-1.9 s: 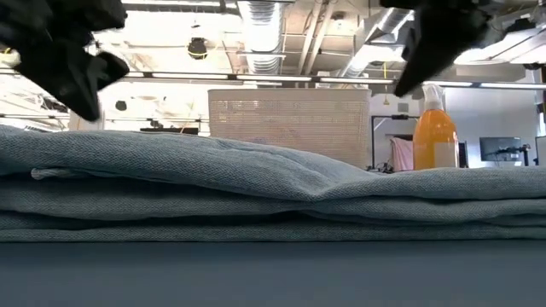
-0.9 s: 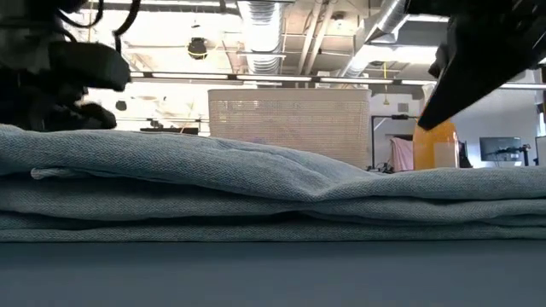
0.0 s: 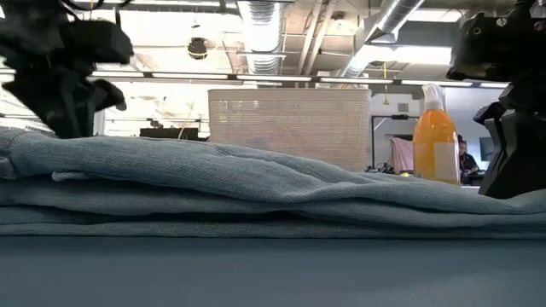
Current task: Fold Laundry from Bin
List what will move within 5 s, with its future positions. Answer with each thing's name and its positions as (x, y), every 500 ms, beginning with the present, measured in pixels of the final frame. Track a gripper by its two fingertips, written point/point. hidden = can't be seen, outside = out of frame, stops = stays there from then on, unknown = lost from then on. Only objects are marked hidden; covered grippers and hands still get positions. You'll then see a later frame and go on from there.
robot's left gripper: (88, 144)/(78, 142) (129, 144)/(113, 149) (144, 159)/(136, 163) (117, 166)/(117, 166) (112, 157)/(112, 157) (114, 152)/(114, 152) (93, 126)/(80, 126) (39, 22)/outside (24, 87)/outside (63, 139)/outside outside
robot's right gripper: (490, 224)/(489, 223) (489, 224)/(487, 223) (491, 225)/(491, 224) (499, 193)/(498, 192) (540, 194)/(539, 194) outside outside outside outside outside outside

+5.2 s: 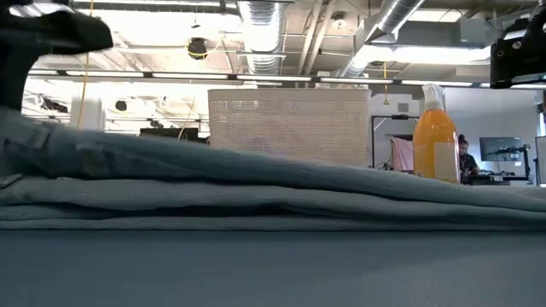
robot's left gripper: outside outside outside outside outside (133, 92)/(119, 88) (128, 167)/(126, 168) (114, 192)/(114, 192) (106, 193)/(106, 193) (142, 155)/(142, 155) (119, 186)/(119, 186)
robot's right gripper: outside outside (541, 157)/(540, 157) outside outside outside (439, 89)/(439, 89) (401, 187)/(401, 187) (405, 201)/(406, 200) (393, 174)/(394, 174) (394, 183)/(395, 183)

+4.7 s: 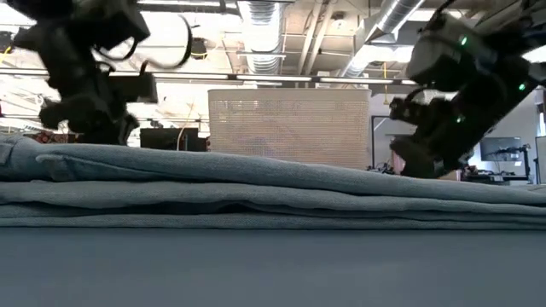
light blue denim jeans: (264, 190) (265, 190) (266, 190) (266, 190) (266, 190) (280, 181) (316, 164) (324, 163) (326, 163) (366, 155) (401, 154)
robot's left gripper: (127, 180)/(127, 180) (137, 169)/(137, 169) (168, 142)/(168, 142) (170, 140)/(169, 141) (183, 128)/(178, 126) (261, 157)/(260, 157) (335, 224)/(336, 229) (329, 156)/(329, 158) (220, 138)/(220, 138) (302, 214)/(302, 214) (389, 211)/(389, 211)
robot's right gripper: (396, 193)/(396, 193) (406, 155)/(408, 155) (471, 161)/(486, 167) (455, 193)/(485, 208) (449, 198)/(458, 204) (441, 142)/(443, 143) (406, 53)/(408, 56) (414, 61)/(415, 63) (423, 71)/(424, 72) (404, 16)/(404, 18) (379, 42)/(380, 44)

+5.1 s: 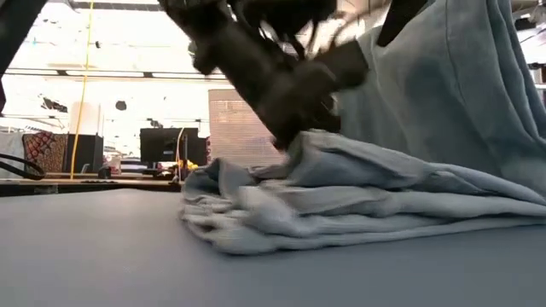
light blue denim jeans: (407, 154) (406, 154) (401, 151) (388, 152) (374, 162) (361, 171) (352, 171) (329, 167) (324, 173) (317, 174) (317, 174)
robot's left gripper: (364, 191)/(364, 191) (268, 128)/(268, 128) (239, 221)/(239, 221) (244, 228)/(244, 228) (241, 230)/(241, 230) (227, 202)/(227, 202) (176, 142)/(176, 142) (196, 245)/(196, 245) (176, 230)/(176, 230) (161, 55)/(161, 55) (185, 73)/(177, 70)
robot's right gripper: (380, 44)/(381, 46) (383, 41)/(384, 43) (368, 23)/(369, 26) (303, 21)/(304, 25) (236, 85)/(239, 87) (251, 112)/(254, 113) (238, 103)/(241, 105) (208, 76)/(212, 80) (189, 189)/(194, 190) (199, 192)/(203, 193) (195, 190)/(203, 192)

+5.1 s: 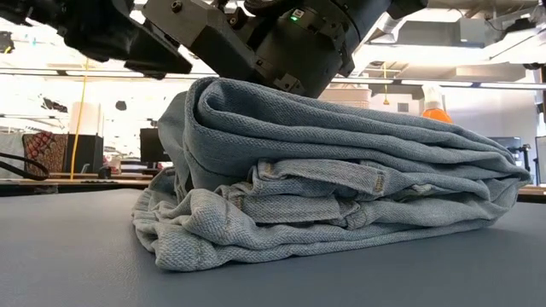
light blue denim jeans: (317, 174) (317, 174) (316, 174) (301, 184) (281, 194) (259, 194) (256, 194) (257, 194) (257, 192) stops
robot's left gripper: (194, 68)/(182, 61) (224, 113)/(204, 105) (195, 132)/(194, 132) (172, 153)/(172, 153) (149, 156)/(148, 156) (123, 169)/(110, 171) (175, 70)/(162, 58) (253, 120)/(248, 112) (265, 175)/(265, 175) (268, 170)/(269, 169) (277, 85)/(279, 75)
robot's right gripper: (195, 190)/(203, 192) (194, 189)/(203, 191) (187, 151)/(200, 157) (219, 86)/(231, 96) (202, 196)/(206, 196) (205, 204)/(207, 203) (213, 201)/(215, 200) (207, 193)/(208, 193) (275, 57)/(276, 58) (389, 151)/(390, 151) (411, 212)/(411, 212)

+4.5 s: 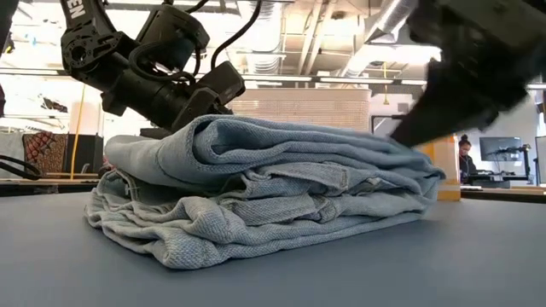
light blue denim jeans: (256, 189) (254, 190) (253, 191) (252, 190) (251, 190) (249, 191) (249, 192) (231, 190) (209, 188) (222, 186) (209, 177)
robot's left gripper: (268, 170)/(269, 169) (277, 85)/(279, 75) (293, 151)/(297, 148) (287, 175)/(292, 175) (263, 182)/(265, 183) (310, 102)/(310, 102) (241, 159)/(241, 159) (187, 184)/(187, 184) (168, 104)/(168, 104) (128, 185)/(128, 185) (167, 151)/(167, 151)
robot's right gripper: (389, 151)/(390, 151) (411, 212)/(411, 212) (408, 210)/(408, 210) (413, 210)/(413, 210) (416, 215)/(416, 214) (417, 137)/(417, 137) (393, 173)/(393, 173) (506, 131)/(503, 132) (360, 139)/(360, 139) (347, 182)/(347, 182) (409, 137)/(409, 137)

